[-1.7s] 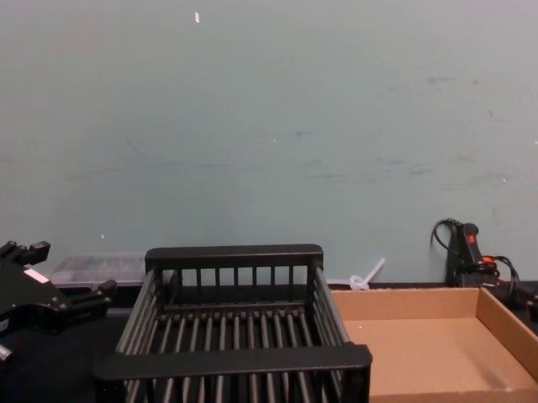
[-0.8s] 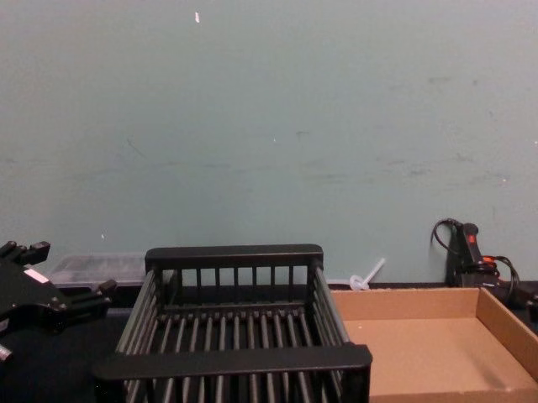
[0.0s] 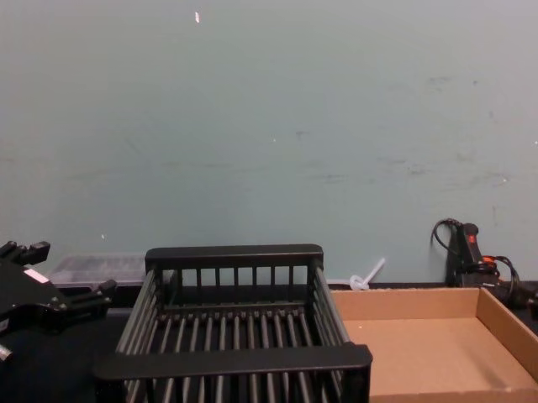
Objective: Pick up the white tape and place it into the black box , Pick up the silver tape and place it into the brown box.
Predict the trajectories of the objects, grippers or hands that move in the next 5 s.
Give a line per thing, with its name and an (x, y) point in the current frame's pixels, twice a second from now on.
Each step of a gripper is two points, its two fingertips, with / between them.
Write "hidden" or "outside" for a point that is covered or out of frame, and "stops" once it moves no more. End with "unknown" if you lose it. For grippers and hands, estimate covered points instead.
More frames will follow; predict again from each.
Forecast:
robot's right gripper: (524, 281)/outside outside outside outside outside outside outside outside outside outside outside

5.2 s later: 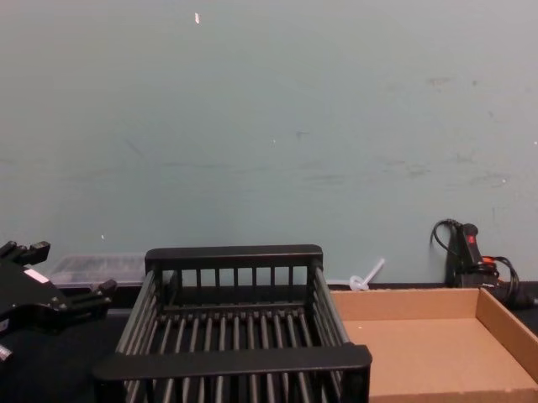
white tape roll: hidden hidden hidden hidden hidden hidden hidden hidden (515, 390) (475, 342) (406, 303)
robot's right gripper: outside outside outside outside outside outside outside outside outside (499, 303)/(505, 300) (429, 266)/(435, 263)

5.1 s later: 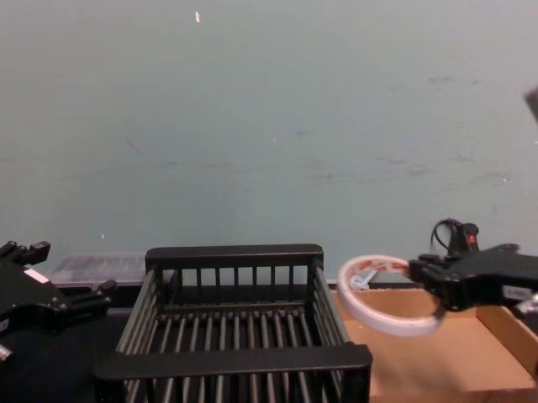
white tape roll: (392, 296) (332, 288) (295, 285) (288, 284) (290, 284) (282, 364) (282, 369) (283, 374) stops
robot's right gripper: (415, 262)/(421, 260) (354, 254)/(360, 251) (319, 252)/(325, 249) (314, 250)/(319, 248) (315, 251)/(321, 248) (302, 256)/(328, 243) (290, 262)/(339, 238) (291, 260)/(343, 234) (336, 261)/(387, 230) (398, 303)/(445, 263) outside/(451, 373)

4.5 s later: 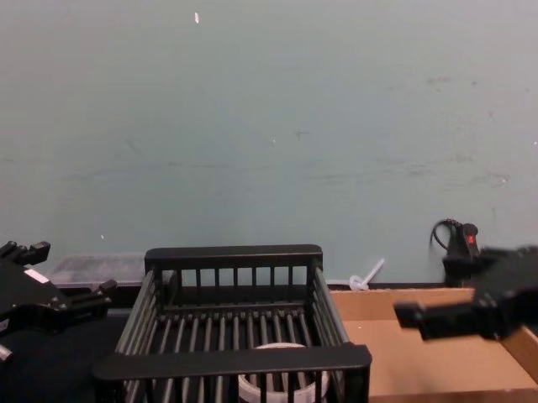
robot's right gripper: (398, 303)/(445, 263) outside/(451, 373) outside outside outside outside outside outside outside outside outside/(429, 396)

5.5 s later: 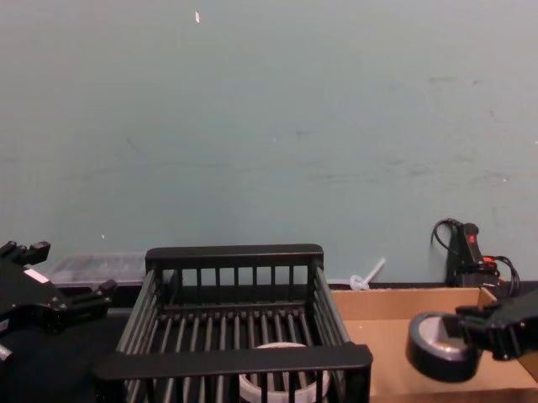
silver tape roll: (444, 347) (447, 330) (449, 335) (448, 348) (449, 369) stops
robot's right gripper: (449, 319)/(458, 314) (454, 303)/(464, 300) (458, 307)/(468, 304) (452, 308)/(469, 302) (438, 313)/(479, 297) (432, 316)/(486, 295) (451, 277)/(510, 252) (482, 270)/outside (487, 281)/outside stops

